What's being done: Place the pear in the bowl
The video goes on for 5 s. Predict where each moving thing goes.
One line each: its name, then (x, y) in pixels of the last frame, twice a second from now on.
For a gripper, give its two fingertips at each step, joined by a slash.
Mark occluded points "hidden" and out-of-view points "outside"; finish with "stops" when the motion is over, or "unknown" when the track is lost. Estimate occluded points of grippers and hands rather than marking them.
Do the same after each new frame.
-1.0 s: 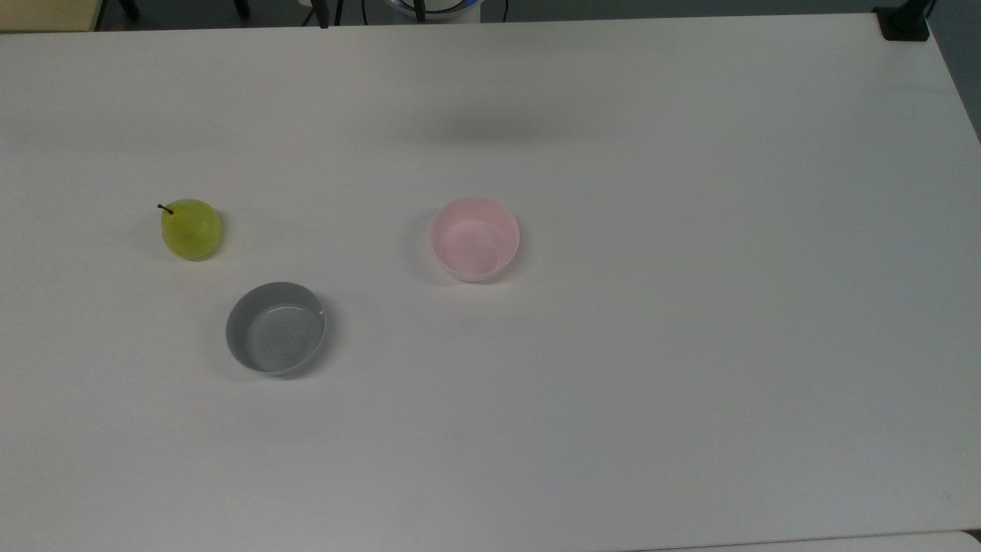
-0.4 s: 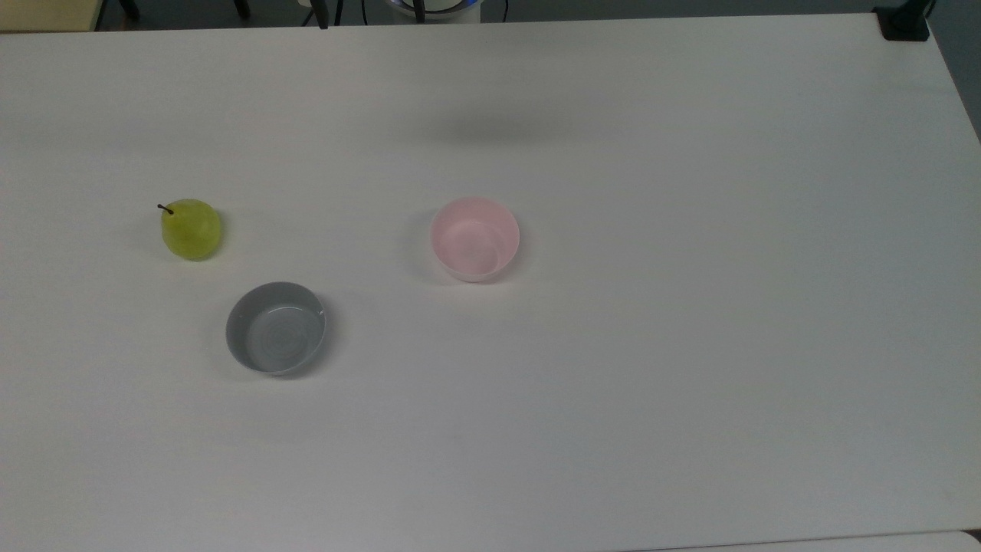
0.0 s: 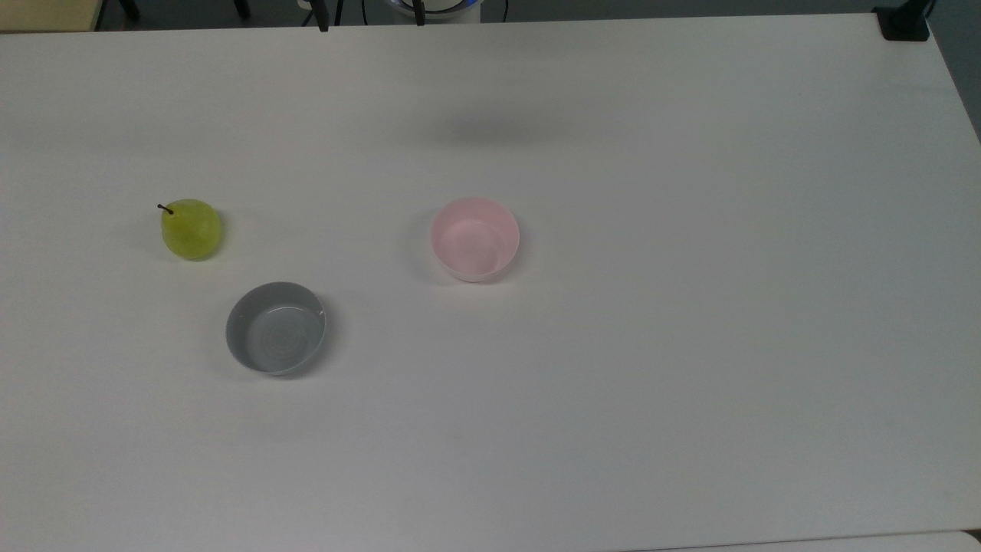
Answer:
green pear: (192, 230) (192, 230) (192, 230) (192, 230) (192, 230) (192, 230) (191, 230) (185, 221) (222, 158) (338, 122) (419, 141)
black two-finger gripper: (325, 31)/(420, 25) (318, 35)/(414, 19) (272, 36)/(370, 18) (206, 86)/(301, 76) (139, 152)/(228, 145) (130, 200)/(212, 195) (142, 229)/(214, 224) (153, 220)/(214, 219) (188, 160)/(254, 158) (303, 123)/(372, 121) (385, 141)/(452, 139)

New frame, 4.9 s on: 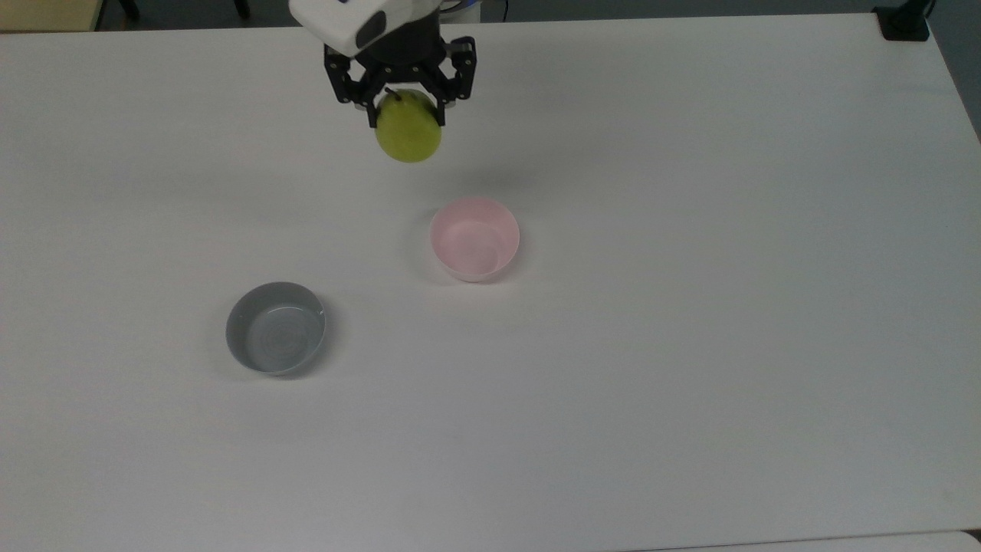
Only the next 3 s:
green pear: (408, 126) (459, 193) (472, 226) (476, 236) stops
black two-finger gripper: (372, 127)/(441, 124) (428, 192)/(490, 190) (443, 226)/(500, 223) (442, 232)/(509, 230) (423, 209)/(500, 210) (365, 119)/(452, 126) (307, 26)/(402, 37)

